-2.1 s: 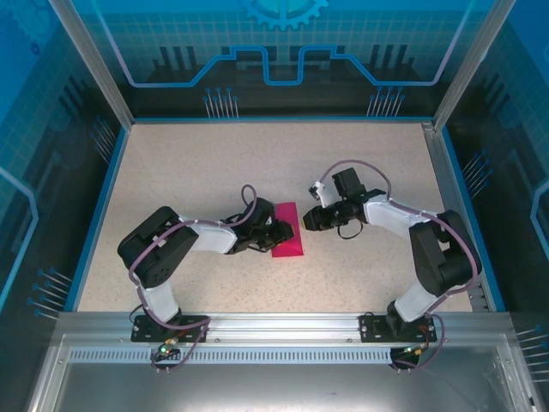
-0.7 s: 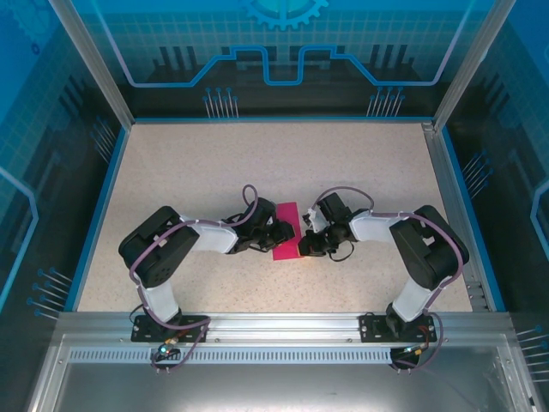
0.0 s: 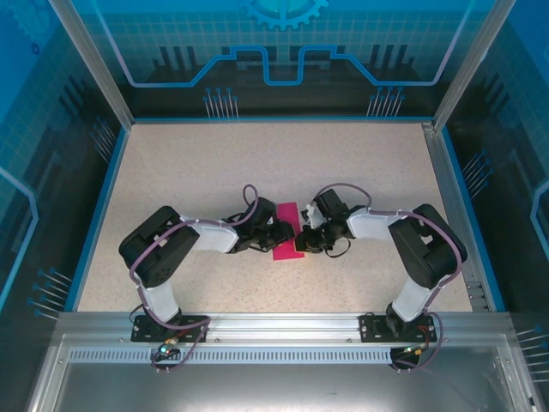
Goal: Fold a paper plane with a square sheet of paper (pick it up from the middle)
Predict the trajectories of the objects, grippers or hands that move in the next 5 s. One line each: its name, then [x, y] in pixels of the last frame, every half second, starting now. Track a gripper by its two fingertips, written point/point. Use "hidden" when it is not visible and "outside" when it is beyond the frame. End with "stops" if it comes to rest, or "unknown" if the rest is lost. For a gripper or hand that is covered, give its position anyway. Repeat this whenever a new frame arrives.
robot's right gripper: [295, 249]/[297, 250] [302, 252]/[304, 253] [304, 252]/[307, 252] [298, 252]/[300, 253] [305, 256]/[308, 256] [299, 245]/[302, 246] [300, 249]/[302, 250] [296, 247]/[299, 248] [298, 252]/[299, 253] stops

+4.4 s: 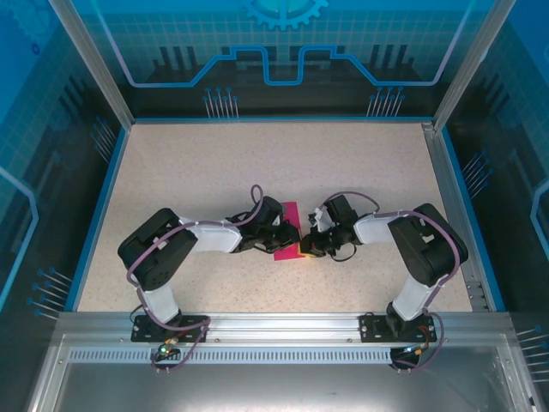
robot's left gripper: [296, 241]/[299, 240] [294, 243]/[296, 242] [291, 241]/[294, 239] [281, 234]/[284, 231] [271, 229]/[274, 226] [270, 222]/[274, 219] [278, 235]/[282, 233] stops
robot's right gripper: [299, 252]/[299, 253] [299, 252]/[299, 252] [300, 253]/[300, 253] [300, 253]/[300, 253] [300, 253]/[300, 253] [300, 253]/[300, 253] [298, 252]/[298, 252] [285, 240]/[285, 241] [296, 252]/[298, 252] [307, 249]/[313, 251] [300, 238]/[307, 240]

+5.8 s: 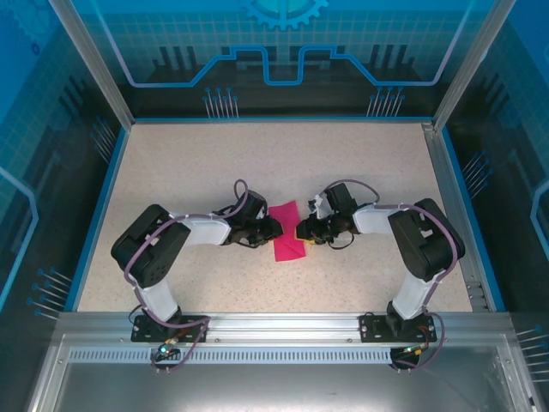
pink paper sheet: [286, 231] [293, 226] [330, 194] [302, 224] [296, 230] stops
robot's left gripper: [277, 236]/[281, 234] [270, 221]/[279, 216] [233, 225]/[247, 216] [218, 230]/[233, 219] [258, 228]/[269, 223] [284, 226]/[292, 223] [283, 230]/[291, 227] stops
robot's right gripper: [295, 237]/[299, 239] [301, 233]/[302, 233] [331, 207]/[332, 207] [283, 240]/[292, 236] [300, 224]/[314, 226] [303, 226]/[312, 229] [302, 231]/[311, 233] [306, 229]/[315, 232] [302, 235]/[309, 237] stops

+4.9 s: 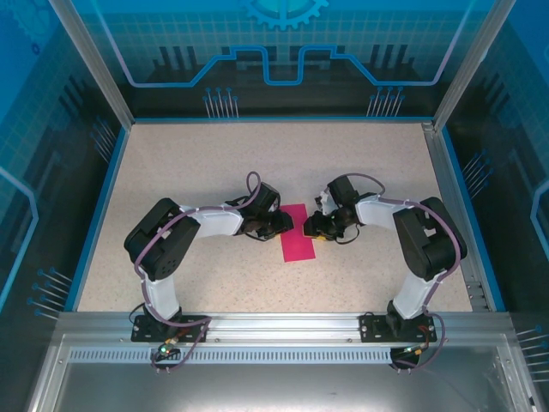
robot's left gripper: [283, 231]/[291, 228] [283, 231]/[291, 228] [283, 231]/[291, 228] [283, 232]/[290, 228] [283, 232]/[290, 228] [283, 236]/[295, 234] [297, 255]/[313, 266] [296, 249]/[310, 260] [301, 248]/[304, 251] [297, 246]/[297, 246] [296, 249]/[297, 249]
robot's right gripper: [304, 235]/[312, 237] [301, 234]/[308, 236] [304, 233]/[312, 235] [298, 235]/[305, 237] [298, 229]/[306, 233] [303, 233]/[306, 234] [302, 234]/[304, 235] [302, 233]/[304, 234] [303, 233]/[305, 234] [311, 227]/[316, 230] [299, 217]/[302, 218]

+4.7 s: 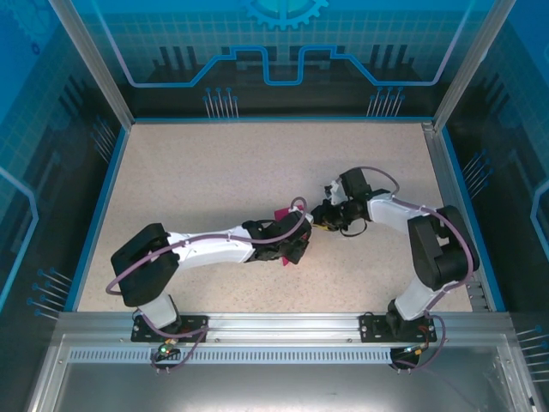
robot's left gripper: [297, 245]/[298, 245] [293, 250]/[293, 250] [289, 247]/[289, 247] [284, 243]/[284, 243] stops
robot's right gripper: [310, 223]/[313, 224] [293, 215]/[296, 216] [294, 223]/[297, 224] stops

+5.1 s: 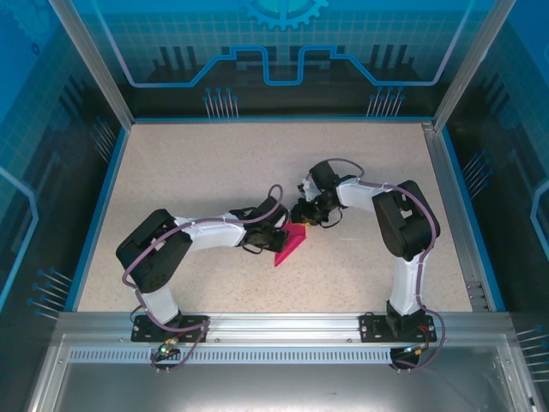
robot's right gripper: [292, 223]/[297, 224] [292, 223]/[297, 224] [292, 223]/[297, 224] [293, 223]/[298, 224] [294, 224]/[299, 225] [294, 224]/[299, 225] [294, 224]/[299, 225] [301, 223]/[304, 224] [291, 240]/[292, 240] [292, 245]/[292, 245] [293, 241]/[295, 242]

